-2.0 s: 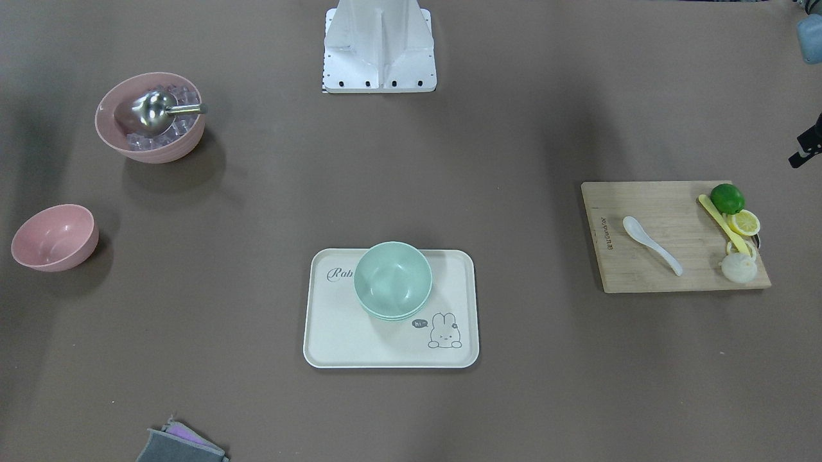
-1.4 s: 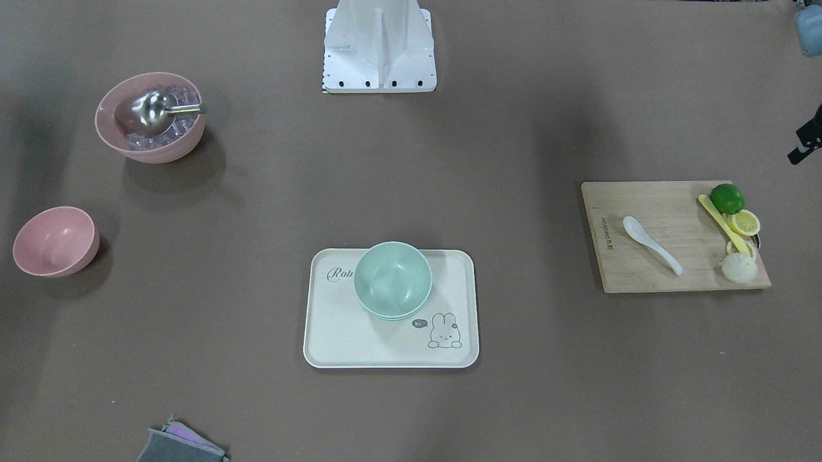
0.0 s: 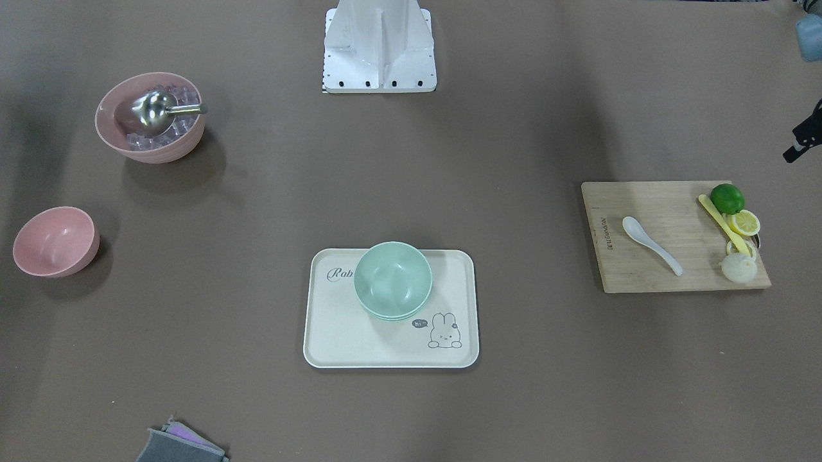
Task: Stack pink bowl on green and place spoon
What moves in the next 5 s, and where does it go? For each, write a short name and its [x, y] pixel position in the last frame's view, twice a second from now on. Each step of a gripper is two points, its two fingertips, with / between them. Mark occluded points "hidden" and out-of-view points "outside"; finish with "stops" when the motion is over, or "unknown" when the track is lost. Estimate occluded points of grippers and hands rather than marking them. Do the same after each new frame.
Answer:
small pink bowl: [57, 241] [57, 241] [57, 241] [57, 241] [57, 241] [72, 252] [135, 258] [228, 257] [321, 257] [377, 254] [391, 258]
white spoon: [650, 243] [650, 243] [650, 243] [650, 243] [650, 243] [650, 243] [650, 242] [651, 242] [652, 241] [646, 245] [610, 249]
robot's left gripper: outside/[789, 160] outside/[787, 163] [805, 188]/[765, 184] [798, 192]/[758, 189] [792, 193]/[753, 190] [751, 208]/[713, 212] [709, 222]/[678, 231] [669, 232]/[645, 242] [666, 241]/[646, 248] [652, 248]/[649, 249] [619, 255]/[617, 256]
robot's right gripper: outside outside [4, 237]/outside [35, 256]/outside [50, 251]/[9, 262] [48, 256]/[45, 256] [94, 275]/[93, 275] [216, 267]/[214, 266] [310, 252]/[308, 251] [346, 245]/[344, 244] [365, 247]/[363, 246]

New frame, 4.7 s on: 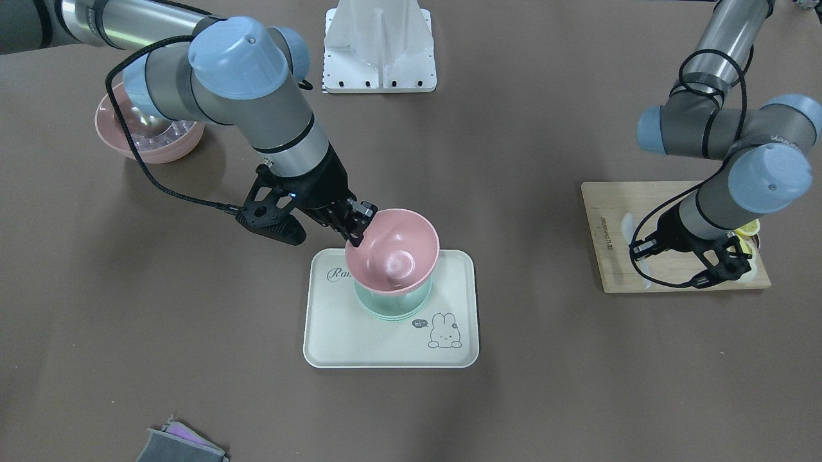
small pink bowl: [392, 252] [391, 264] [390, 275] stops
white spoon: [641, 248] [582, 250] [521, 254] [445, 266] [416, 281] [403, 296] stops
robot's left gripper: [641, 252]/[638, 253] [594, 257]/[591, 258] [531, 261]/[529, 263] [462, 277]/[459, 278] [405, 285]/[402, 286] [439, 269]/[409, 279] [623, 232]/[580, 231] [771, 205]/[722, 196] outside/[792, 182] outside/[803, 178] outside/[805, 177]
robot's right gripper: [359, 244]/[357, 243] [367, 250]/[365, 249] [371, 255]/[362, 252] [365, 260]/[321, 247] [244, 252]/[198, 243] [207, 258]/[162, 248] [83, 260]/[33, 257] outside outside outside outside

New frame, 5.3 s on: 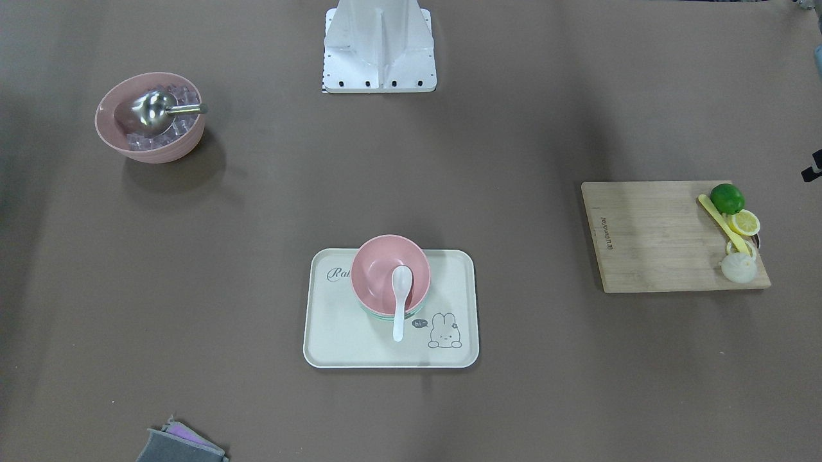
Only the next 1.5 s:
robot's left gripper: outside/[807, 177] outside outside outside

